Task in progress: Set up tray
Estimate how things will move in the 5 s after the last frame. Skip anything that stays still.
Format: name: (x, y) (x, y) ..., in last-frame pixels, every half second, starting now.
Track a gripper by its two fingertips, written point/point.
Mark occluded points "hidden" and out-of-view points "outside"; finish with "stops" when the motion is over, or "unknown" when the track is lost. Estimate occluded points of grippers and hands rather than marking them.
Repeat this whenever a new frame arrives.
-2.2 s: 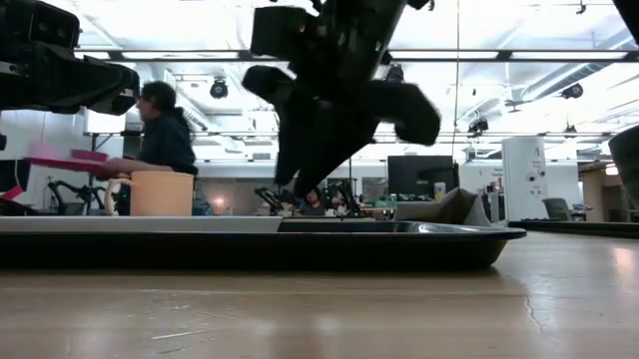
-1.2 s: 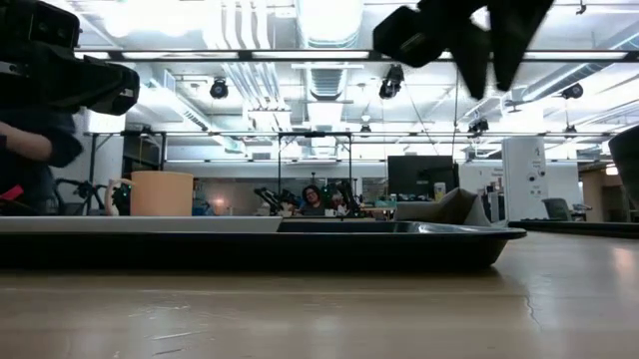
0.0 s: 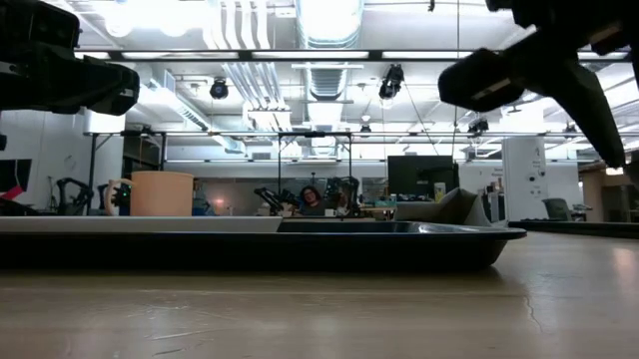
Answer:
dark green bowl: (637, 172) (637, 172) (637, 163) (637, 142) (587, 100) (484, 76) (394, 96) (359, 104) (333, 112) (313, 129) (318, 138)
robot's right gripper: outside/(629, 167) outside/(629, 171) outside (633, 161)/(632, 161) (472, 122)/(471, 123) (419, 115)/(419, 115) (378, 125)/(378, 126) (374, 130)/(374, 130) (372, 134)/(372, 134) (371, 137)/(372, 137) (383, 137)/(383, 137)

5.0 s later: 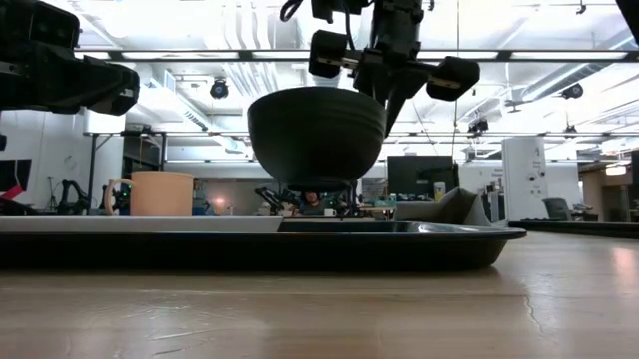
dark green bowl: (318, 138) (261, 150) (218, 167) (186, 186) (167, 193) (156, 191) (151, 190) (151, 196) stops
robot's left gripper: (134, 83)/(131, 82) (134, 83)/(131, 83) (134, 85)/(131, 85) (135, 93)/(132, 93) stops
robot's right gripper: (383, 137)/(383, 137) (335, 149)/(335, 149) (274, 165)/(274, 165) (262, 171)/(263, 172) (237, 192)/(237, 192) (234, 185)/(234, 185) (230, 182)/(233, 184) (228, 181)/(237, 185) (231, 166)/(239, 170) (234, 144)/(242, 148) (241, 139)/(248, 143)

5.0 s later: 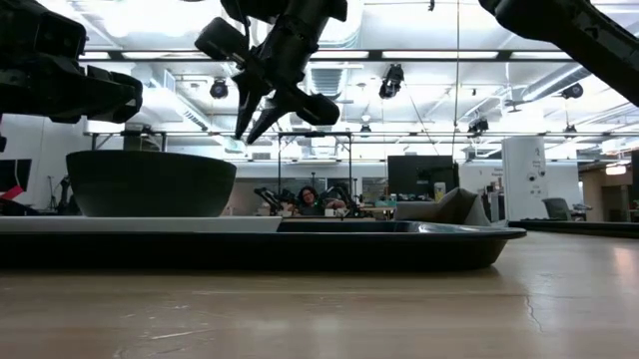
robot's right gripper: (241, 139)/(248, 143) (287, 154)/(292, 156) (331, 146)/(334, 146) (355, 143)/(355, 142) (391, 155)/(392, 152) (415, 187)/(414, 176) (415, 200)/(416, 186) (406, 199)/(407, 186) (411, 207)/(412, 194) (416, 237)/(415, 222) (417, 225)/(417, 215)

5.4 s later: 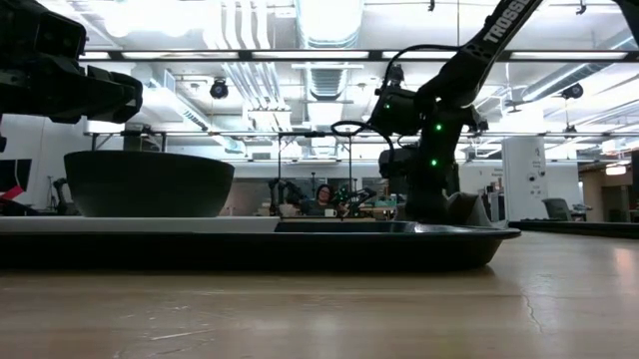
gray cloth napkin: (445, 213) (438, 205) (424, 196) (409, 191) (377, 181) (357, 187) (338, 187) (335, 185) (347, 194) (362, 208) (373, 212)
robot's right gripper: (416, 219)/(416, 218) (404, 185)/(404, 185) (400, 169)/(400, 169) (383, 161)/(383, 161) (357, 144)/(357, 144) (328, 165)/(328, 165) (326, 162)/(326, 162) (341, 165)/(341, 165) (361, 180)/(360, 180) (387, 218)/(387, 218) (388, 198)/(383, 199)

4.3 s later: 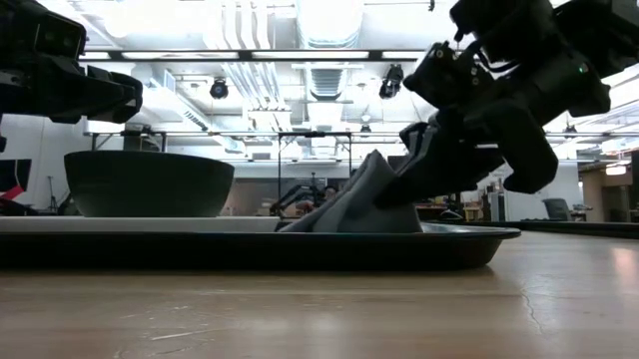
gray cloth napkin: (357, 205) (369, 211) (379, 213) (359, 232) stops
robot's right gripper: (377, 206)/(377, 206) (389, 219)/(387, 218) (424, 173)/(415, 182) (406, 166)/(401, 175) (374, 207)/(375, 208) (382, 213)/(389, 216) (378, 253)/(383, 248) (390, 252)/(387, 245) (369, 211)/(366, 207) (358, 190)/(359, 187) (355, 192)/(357, 189)

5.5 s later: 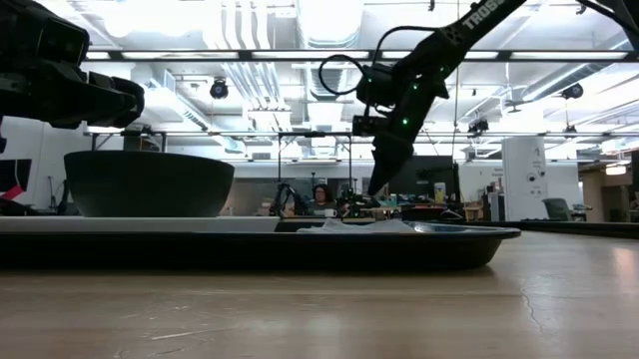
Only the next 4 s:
white-handled fork: hidden hidden hidden hidden hidden (382, 216) (381, 208) (370, 195) (361, 189)
robot's right gripper: (369, 197)/(370, 196) (374, 220)/(373, 218) (367, 239)/(367, 238) (371, 237)/(371, 236) (377, 225)/(377, 225) (382, 219)/(382, 219) (383, 213)/(383, 213) (372, 200)/(372, 200) (362, 194)/(363, 195)

